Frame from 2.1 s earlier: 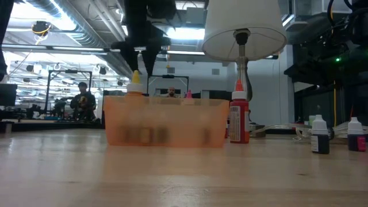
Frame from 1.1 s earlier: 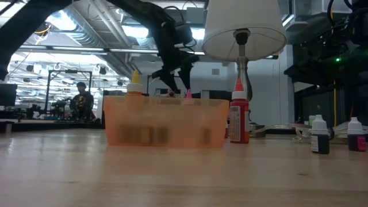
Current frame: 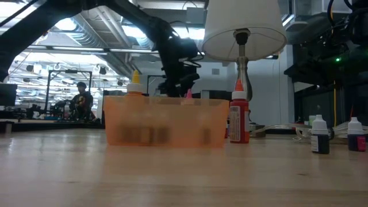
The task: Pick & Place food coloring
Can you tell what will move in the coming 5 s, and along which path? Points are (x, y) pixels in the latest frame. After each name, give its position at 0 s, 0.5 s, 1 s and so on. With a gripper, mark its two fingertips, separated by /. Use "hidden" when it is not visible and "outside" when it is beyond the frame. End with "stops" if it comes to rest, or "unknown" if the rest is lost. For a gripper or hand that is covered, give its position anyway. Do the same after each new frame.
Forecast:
blue food coloring bottle: hidden hidden hidden (175, 106) (174, 72) (162, 56) (157, 66) (152, 87) (140, 103) hidden hidden
robot's left gripper: (181, 107)/(190, 106) (181, 108)/(189, 108) (183, 109)/(188, 108) (176, 99)/(180, 99) (172, 64)/(176, 63) (159, 45)/(162, 42) (154, 52)/(156, 48) (153, 75)/(155, 72) (147, 87)/(149, 85) (136, 98)/(138, 97) (136, 94)/(139, 91)

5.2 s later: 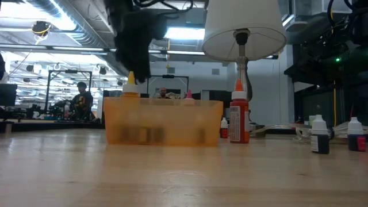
robot's left gripper: (143, 84)/(147, 80) (147, 66)/(159, 64) (147, 84)/(162, 82) (173, 87)/(184, 86) (181, 96)/(192, 95) (183, 103)/(194, 103) (183, 104)/(194, 103) (182, 104)/(193, 103) (184, 104)/(194, 103) (183, 105)/(190, 105) (183, 105)/(189, 105)

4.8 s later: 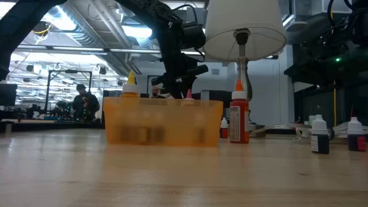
purple food coloring bottle: hidden (183, 103) (178, 79) (165, 65) (162, 81) (158, 97) (155, 109) stops
robot's left gripper: (183, 105)/(189, 105) (181, 97)/(187, 96) (175, 73)/(180, 72) (163, 48)/(167, 45) (162, 52)/(166, 48) (154, 83)/(157, 81) (158, 91)/(161, 91) (153, 94)/(158, 93) (152, 82)/(159, 80) (166, 67)/(177, 63) (174, 70)/(186, 69)

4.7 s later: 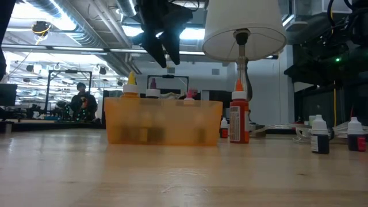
pink food coloring bottle: (189, 113) (189, 113) (189, 113) (189, 113) (189, 113) (188, 113) (185, 99) (184, 62) (189, 59) (185, 77) (165, 106)
robot's left gripper: (166, 68)/(177, 65) (178, 78)/(191, 79) (181, 94)/(195, 96) (182, 104)/(195, 107) (185, 107)/(198, 110) (188, 107)/(194, 108) (182, 95)/(188, 96) (180, 53)/(185, 51) (184, 37)/(188, 33) (182, 68)/(186, 65) (163, 92)/(166, 92)

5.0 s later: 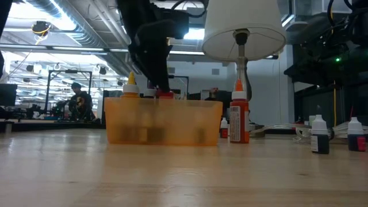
pink food coloring bottle: (165, 106) (159, 107) (155, 108) stops
robot's left gripper: (163, 92)/(166, 92) (155, 98)/(158, 99) (160, 87)/(165, 86) (169, 54)/(175, 46) (144, 36)/(156, 29) (113, 64)/(122, 59) (97, 78)/(107, 74) (94, 85)/(104, 82) (93, 90)/(103, 88) stops

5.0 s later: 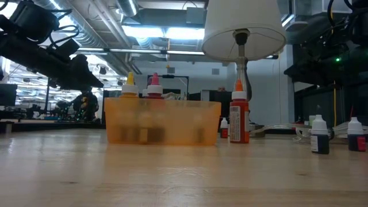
robot's right gripper: (288, 77)/(302, 84) (288, 77)/(302, 84) (285, 75)/(298, 84) (279, 72)/(287, 86) (276, 65)/(286, 82) (282, 60)/(298, 78) (285, 48)/(305, 66) (262, 38)/(289, 57) (223, 49)/(251, 63) (219, 83)/(249, 90) (211, 99)/(239, 103)

